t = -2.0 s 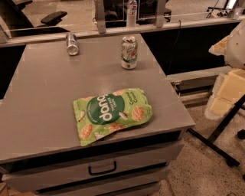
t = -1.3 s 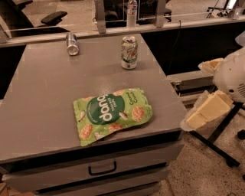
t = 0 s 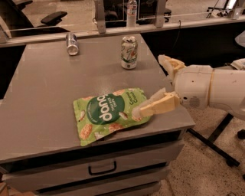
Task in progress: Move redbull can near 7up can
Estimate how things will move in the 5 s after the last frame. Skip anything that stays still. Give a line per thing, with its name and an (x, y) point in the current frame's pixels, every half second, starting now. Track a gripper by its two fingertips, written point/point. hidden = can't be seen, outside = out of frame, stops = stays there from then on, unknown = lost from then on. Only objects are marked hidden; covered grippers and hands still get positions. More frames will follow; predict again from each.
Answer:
robot gripper: (134, 113)/(160, 58) (117, 113)/(147, 63) (94, 111)/(130, 64) (69, 106)/(111, 62) (52, 100)/(99, 62) (44, 93)/(93, 62) (45, 87)/(95, 57) (48, 80)/(97, 53) (52, 70)/(101, 48) (53, 63)/(101, 46) (54, 57)/(99, 42)

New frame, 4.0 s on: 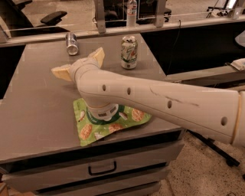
silver and blue Red Bull can: (72, 44) (72, 44) (72, 44) (72, 44) (72, 44) (72, 44) (72, 44) (68, 43) (69, 41) (74, 43) (79, 52)
robot gripper: (52, 70)/(101, 48) (53, 63)/(101, 46) (54, 57)/(99, 42) (53, 52)/(97, 39) (51, 50)/(94, 39) (52, 49)/(89, 40) (57, 47)/(81, 42) (60, 45)/(75, 42) (62, 42)/(77, 40) (67, 44)/(81, 42) (72, 52)/(87, 51)

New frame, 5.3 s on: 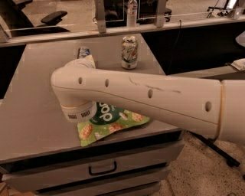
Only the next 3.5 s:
silver and blue Red Bull can: (82, 58) (89, 61) (99, 65) (107, 69) (109, 72) stops
robot gripper: (75, 57)/(90, 57) (82, 60)/(96, 61) (91, 64)/(105, 66) (100, 67)/(112, 70) (102, 71)/(114, 74) (96, 68)/(118, 69) (78, 64)/(128, 56) (75, 62)/(127, 54)

